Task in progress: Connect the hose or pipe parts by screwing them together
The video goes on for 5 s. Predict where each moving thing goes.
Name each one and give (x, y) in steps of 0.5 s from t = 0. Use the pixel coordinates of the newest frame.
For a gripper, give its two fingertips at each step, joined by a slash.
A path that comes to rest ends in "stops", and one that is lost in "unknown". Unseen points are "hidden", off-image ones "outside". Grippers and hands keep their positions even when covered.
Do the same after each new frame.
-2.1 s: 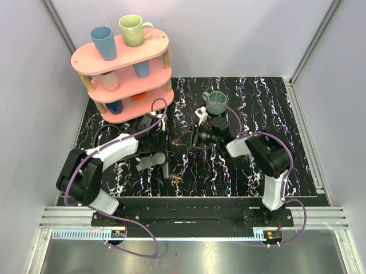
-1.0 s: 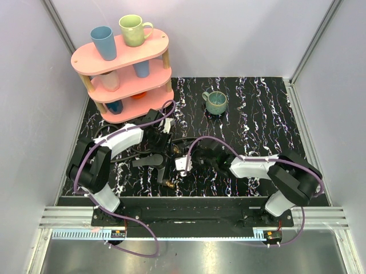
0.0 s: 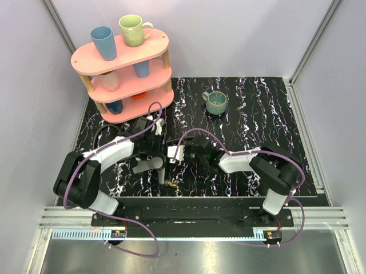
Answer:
right gripper: (174, 148)/(174, 146) (174, 146)/(174, 146) (174, 143)/(174, 147) (175, 150)/(176, 143) (176, 153)/(177, 147) (173, 153)/(173, 149) (170, 149)/(171, 152) (170, 144)/(171, 152) (172, 145)/(172, 150) (174, 151)/(175, 146) (173, 151)/(174, 147)

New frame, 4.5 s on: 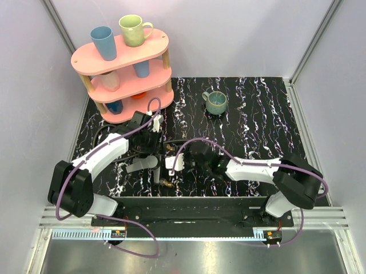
grey faucet with brass fittings: (152, 164) (152, 165) (152, 165) (153, 164) (154, 163) (152, 164) (152, 166) (151, 166) (152, 165) (155, 164) (161, 161)
left gripper: (157, 154)/(159, 145) (157, 155)/(157, 145) (156, 155)/(156, 145) (157, 155)/(156, 144) (158, 153)/(157, 143) (156, 153)/(156, 144) (156, 154)/(158, 145) (155, 155)/(156, 146) (156, 155)/(156, 145) (160, 155)/(159, 145) (167, 151)/(167, 141)
right gripper: (174, 152)/(176, 146) (173, 151)/(174, 147) (171, 149)/(172, 147) (171, 145)/(172, 151) (171, 141)/(173, 152) (177, 151)/(178, 143) (175, 155)/(177, 145) (171, 152)/(172, 148) (171, 147)/(174, 151) (174, 142)/(180, 156) (188, 136)/(195, 151)

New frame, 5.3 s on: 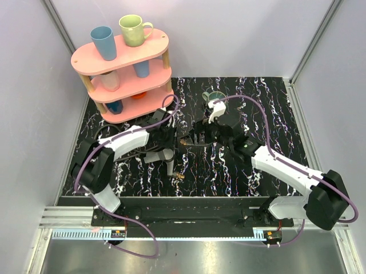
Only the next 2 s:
left gripper: (173, 148)/(174, 138) (186, 137)/(186, 120) (154, 151)/(161, 131) (139, 160)/(147, 139) (135, 164)/(144, 143)
right gripper: (193, 126)/(196, 142) (197, 121)/(200, 138) (211, 121)/(214, 139) (218, 126)/(222, 144) (220, 131)/(225, 148)

